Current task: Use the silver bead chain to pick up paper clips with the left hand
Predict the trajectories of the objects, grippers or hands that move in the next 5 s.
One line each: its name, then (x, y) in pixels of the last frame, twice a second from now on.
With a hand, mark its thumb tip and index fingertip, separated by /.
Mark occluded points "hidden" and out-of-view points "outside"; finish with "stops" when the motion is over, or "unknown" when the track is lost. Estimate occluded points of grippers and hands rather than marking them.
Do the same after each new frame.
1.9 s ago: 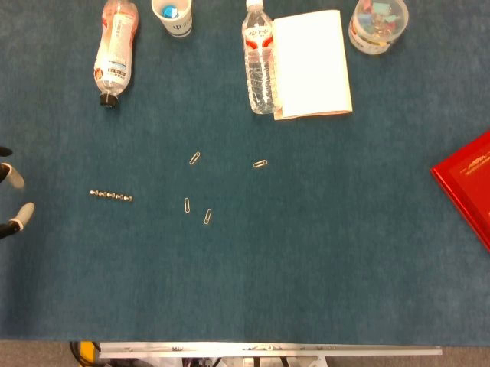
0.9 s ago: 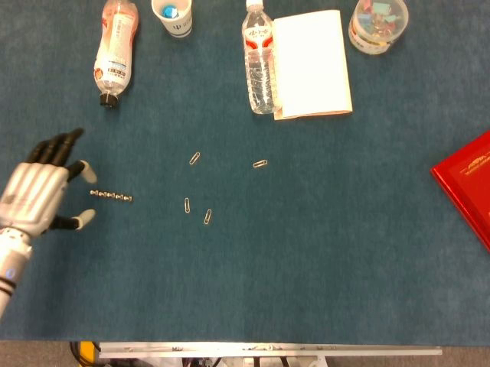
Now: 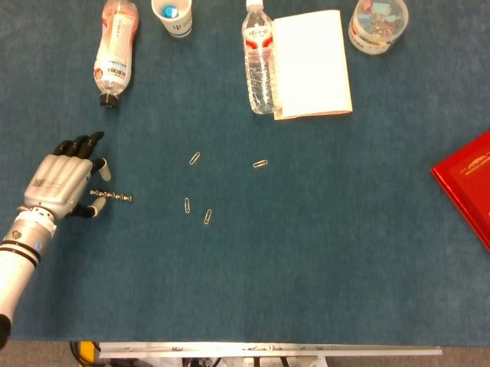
left robot hand: (104, 199)/(108, 180) (109, 201)/(112, 186) (106, 200)/(107, 187) (106, 200)/(106, 188) (108, 199)/(108, 189) stops

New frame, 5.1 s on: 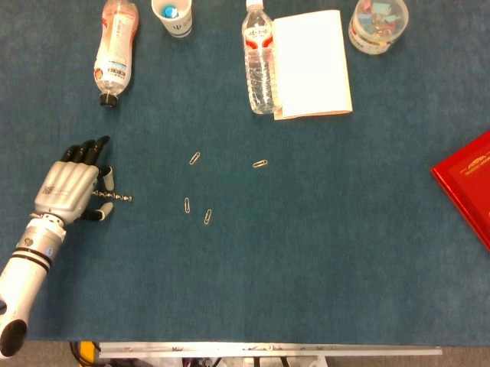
silver bead chain: (111, 196) (111, 196) (111, 196) (111, 195) (113, 195) (119, 194) (143, 196) (156, 197) (165, 202) (174, 203) (178, 207)
left robot hand: (111, 203)/(110, 190) (107, 201)/(106, 188) (107, 201)/(105, 190) (109, 198)/(106, 191) (109, 198)/(106, 191) (113, 197)/(110, 190) (138, 199)/(135, 193) (158, 202)/(155, 194) (168, 206)/(166, 200) (176, 208)/(174, 200) (181, 211)/(178, 204)

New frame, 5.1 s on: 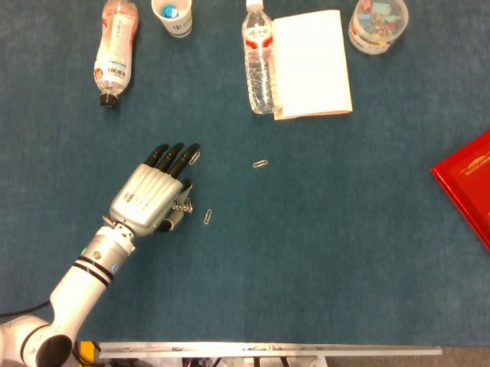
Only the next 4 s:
silver bead chain: (178, 207) (189, 214) (197, 219) (201, 222) (197, 219) (160, 208) (133, 210) (114, 223) (111, 226)
metal paper clip: (189, 205) (199, 211) (205, 216) (208, 219) (204, 216) (169, 204) (143, 209) (133, 218) (131, 219)
metal paper clip: (207, 216) (207, 216) (208, 218) (208, 221) (203, 218) (168, 206) (142, 212) (132, 221) (131, 222)
left robot hand: (181, 212)/(179, 204) (195, 218)/(192, 211) (203, 223)/(200, 216) (208, 226)/(205, 219) (204, 223)/(200, 216) (166, 211)/(162, 204) (136, 213)/(134, 206) (115, 210)/(120, 167) (47, 203)/(49, 166)

